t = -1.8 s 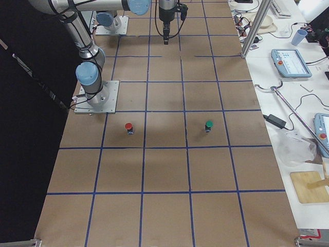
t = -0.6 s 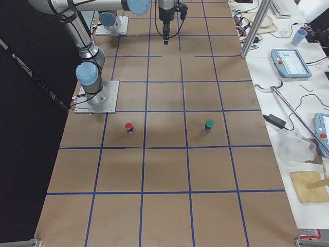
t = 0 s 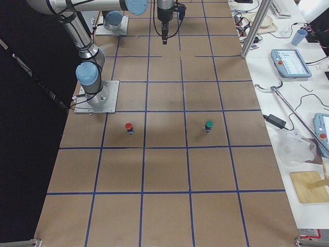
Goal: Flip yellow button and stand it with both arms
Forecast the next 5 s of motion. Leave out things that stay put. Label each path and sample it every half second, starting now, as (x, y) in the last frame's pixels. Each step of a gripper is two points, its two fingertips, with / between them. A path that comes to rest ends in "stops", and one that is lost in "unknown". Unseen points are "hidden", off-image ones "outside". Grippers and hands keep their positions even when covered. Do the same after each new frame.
robot's left gripper: outside outside/(170, 2) (173, 3)/(170, 8) (172, 4)/(170, 7) (171, 5)/(170, 6) (169, 4)/(168, 6) (166, 13)/(166, 13) (164, 16)/(164, 12) (162, 12)/(162, 7) (161, 10)/(161, 5) (161, 10)/(162, 5)
robot's right gripper: (166, 34)/(165, 44) (165, 33)/(165, 44) (165, 33)/(164, 44) (165, 33)/(164, 44) (165, 34)/(164, 44) (165, 33)/(164, 44) (165, 32)/(160, 43) (171, 29)/(159, 39) (170, 22)/(155, 28) (174, 19)/(158, 21) (174, 16)/(158, 16)

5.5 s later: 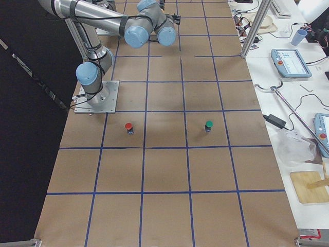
yellow push button: hidden hidden hidden (160, 9) (160, 9) (160, 9) (159, 9) (159, 9) (159, 9) (161, 24) (163, 39)
robot's left gripper: (162, 9)/(162, 4) (162, 9)/(162, 4) (161, 8)/(162, 3) (161, 8)/(161, 3) (161, 8)/(161, 2) (161, 7)/(161, 2) (161, 7)/(161, 2) (161, 8)/(162, 3) (162, 10)/outside (170, 10)/outside (174, 12)/(177, 8)
robot's right gripper: (174, 16)/(158, 14) (173, 14)/(158, 13) (170, 11)/(154, 9) (168, 11)/(152, 8) (167, 11)/(152, 8) (166, 10)/(153, 8) (163, 9)/(156, 8) (163, 9)/(156, 8) (163, 9)/(156, 8) (162, 18)/(155, 19) (166, 36)/(160, 39)

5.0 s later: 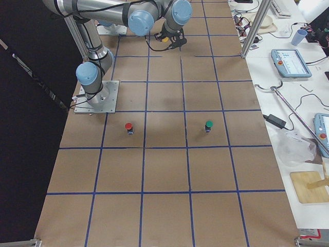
yellow push button: (163, 39) (168, 62) (173, 84) (175, 100) (176, 109) (176, 118) (177, 124) (177, 125) stops
robot's left gripper: (174, 12)/(177, 8) (174, 6)/(176, 8) outside/(172, 5) outside outside stops
robot's right gripper: (166, 36)/(160, 38) (168, 58)/(164, 63) (174, 79)/(172, 84) (176, 98)/(174, 103) (177, 113)/(176, 118) (175, 119)/(175, 124) (176, 120)/(175, 126) (177, 122)/(176, 127) (177, 122)/(176, 128) (177, 120)/(176, 129) (176, 112)/(174, 125)

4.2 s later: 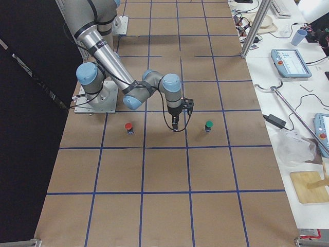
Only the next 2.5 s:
robot's right gripper: (177, 121)/(176, 128) (177, 119)/(176, 129) (174, 106)/(172, 119) (171, 75)/(170, 88) (161, 45)/(163, 56) (155, 34)/(156, 44)

